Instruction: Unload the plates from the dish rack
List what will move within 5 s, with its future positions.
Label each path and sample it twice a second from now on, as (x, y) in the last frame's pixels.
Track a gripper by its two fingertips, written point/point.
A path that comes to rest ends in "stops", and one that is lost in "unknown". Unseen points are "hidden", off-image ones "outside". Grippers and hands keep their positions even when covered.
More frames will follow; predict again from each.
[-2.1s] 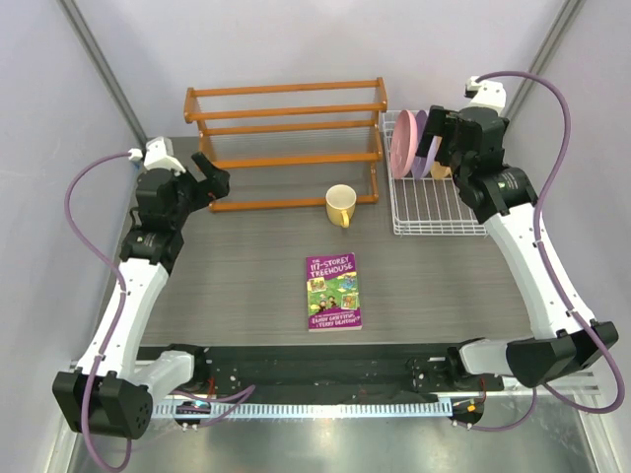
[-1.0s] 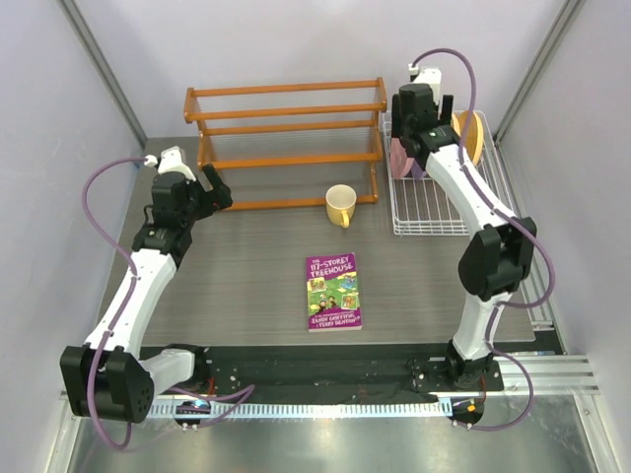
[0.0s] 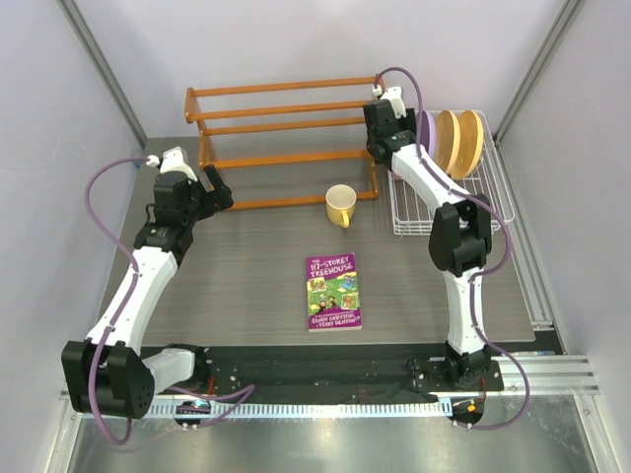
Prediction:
pink plate: (404, 144) (412, 145) (421, 140) (426, 124) (409, 136) (352, 201) (325, 212) (312, 215) (297, 224) (265, 238) (252, 256)
robot's left gripper: (197, 201)/(229, 190) (198, 203)/(230, 191) (203, 208)/(235, 198) (208, 206)/(240, 198) (231, 202)/(259, 196) (248, 201)/(273, 196) (268, 219)/(288, 217) (270, 222)/(282, 220) (265, 226)/(265, 226) (229, 243)/(229, 243) (215, 265)/(221, 262)
robot's right gripper: (403, 141)/(419, 139) (418, 143)/(419, 143) (431, 142)/(432, 142) (453, 120)/(454, 120) (462, 134)/(463, 134) (395, 204)/(396, 204) (363, 212)/(364, 212) (353, 211)/(354, 211) (347, 209)/(364, 210) (407, 181)/(429, 186) (442, 161)/(462, 167)

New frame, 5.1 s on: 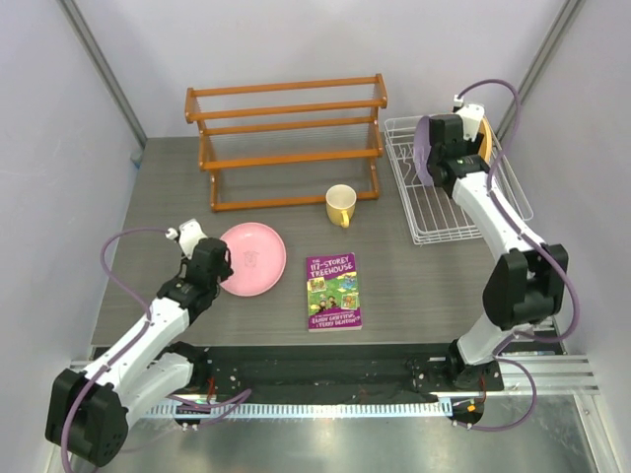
purple plate: (429, 150) (429, 150) (428, 149) (429, 147) (429, 136) (386, 150) (348, 182) (322, 200) (311, 209) (279, 220) (253, 238)
robot's left gripper: (213, 266)/(222, 261) (203, 267)/(227, 254) (203, 268)/(228, 255) (204, 267)/(230, 254) (207, 260)/(236, 247) (249, 232)/(275, 227) (265, 226)/(287, 223) (271, 221)/(290, 217) (281, 217)/(282, 217) (242, 229)/(243, 229) (222, 251)/(223, 250)
robot's right gripper: (444, 157)/(464, 163) (439, 144)/(458, 146) (447, 151)/(448, 151) (446, 139)/(446, 139) (459, 139)/(460, 139) (423, 161)/(424, 161) (376, 205)/(376, 205) (358, 209)/(359, 209) (351, 217)/(352, 217) (349, 214)/(361, 215) (365, 213)/(382, 214)

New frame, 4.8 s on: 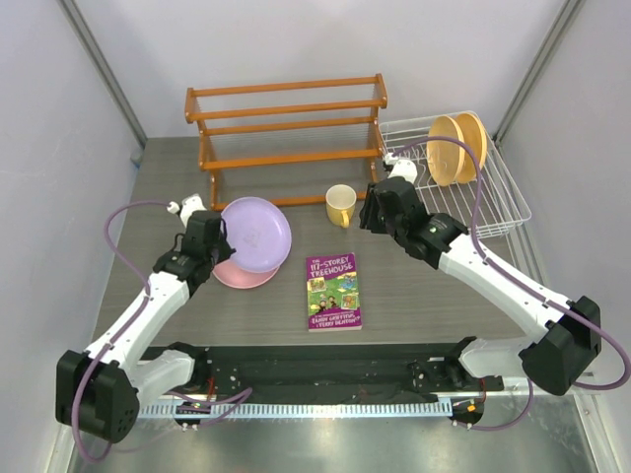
purple plate: (254, 235) (249, 247) (252, 255) stops
yellow plate: (446, 150) (446, 150) (446, 150) (446, 150) (446, 150) (446, 150) (448, 144) (422, 135) (351, 184) (314, 208) (294, 221)
robot's left gripper: (224, 245)/(225, 245) (218, 259)/(219, 259) (207, 269)/(229, 256) (237, 240)/(261, 231) (247, 235)/(270, 229) (248, 235)/(271, 229) (245, 236)/(270, 230) (244, 233)/(269, 227) (250, 220)/(273, 215) (260, 224)/(281, 220) (265, 222)/(265, 222)
robot's right gripper: (362, 214)/(375, 214) (373, 210)/(401, 212) (413, 186)/(445, 192) (454, 151)/(483, 159) (459, 144)/(473, 145) (464, 149)/(465, 149) (461, 146)/(462, 146) (460, 136)/(461, 136) (380, 201)/(381, 201) (346, 216)/(347, 216) (338, 219)/(345, 220)

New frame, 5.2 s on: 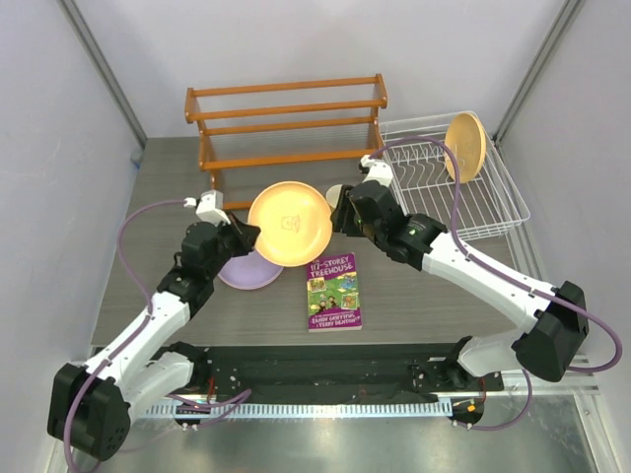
yellow plate: (290, 224) (265, 228) (256, 237) (253, 242) (253, 247) (251, 252) stops
yellow plate: (465, 147) (465, 147) (465, 147) (465, 147) (465, 147) (465, 147) (465, 147) (466, 146) (474, 133) (443, 133) (367, 172)
robot's left gripper: (257, 227)/(257, 227) (233, 235)/(233, 234) (225, 249)/(225, 248) (222, 252)/(224, 251) (214, 255)/(228, 247) (224, 248)/(240, 241) (246, 237)/(262, 233) (248, 235)/(264, 231) (248, 234)/(264, 229) (245, 232)/(268, 226) (252, 223)/(274, 217)
robot's right gripper: (333, 216)/(349, 217) (342, 212)/(366, 213) (350, 215)/(374, 216) (371, 206)/(401, 208) (433, 172)/(464, 180) (477, 142)/(506, 151) (476, 140)/(495, 141) (484, 144)/(484, 144) (486, 131)/(487, 131) (479, 131)/(480, 131) (406, 188)/(407, 188)

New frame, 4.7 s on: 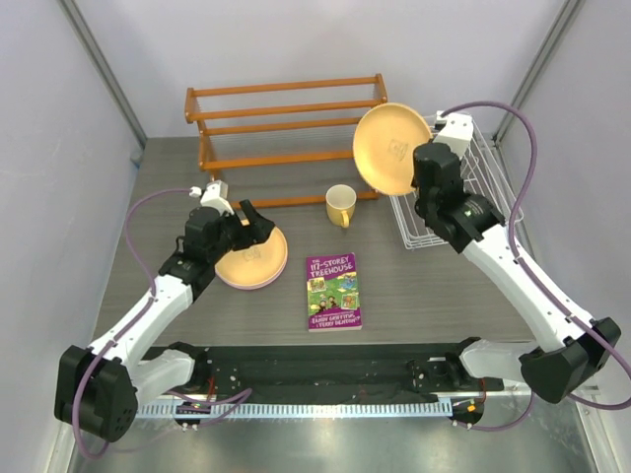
yellow plate: (393, 149) (343, 194) (318, 211) (312, 214) (294, 220) (259, 226) (249, 241) (248, 246) stops
robot's left gripper: (249, 228)/(272, 222) (256, 224)/(277, 217) (262, 219)/(282, 214) (277, 220)/(278, 220) (259, 227)/(259, 226) (228, 240)/(228, 240) (219, 255)/(220, 255) (218, 258)/(221, 256) (209, 261)/(229, 249) (201, 246)/(233, 233) (197, 231)/(232, 223)
robot's right gripper: (433, 163)/(434, 163) (380, 205)/(381, 205) (358, 217)/(359, 217) (349, 219)/(350, 219) (341, 215)/(354, 216) (346, 219)/(362, 220) (349, 220)/(364, 221) (351, 221)/(366, 221) (353, 219)/(381, 220) (399, 210)/(437, 215) (432, 225)/(469, 231)

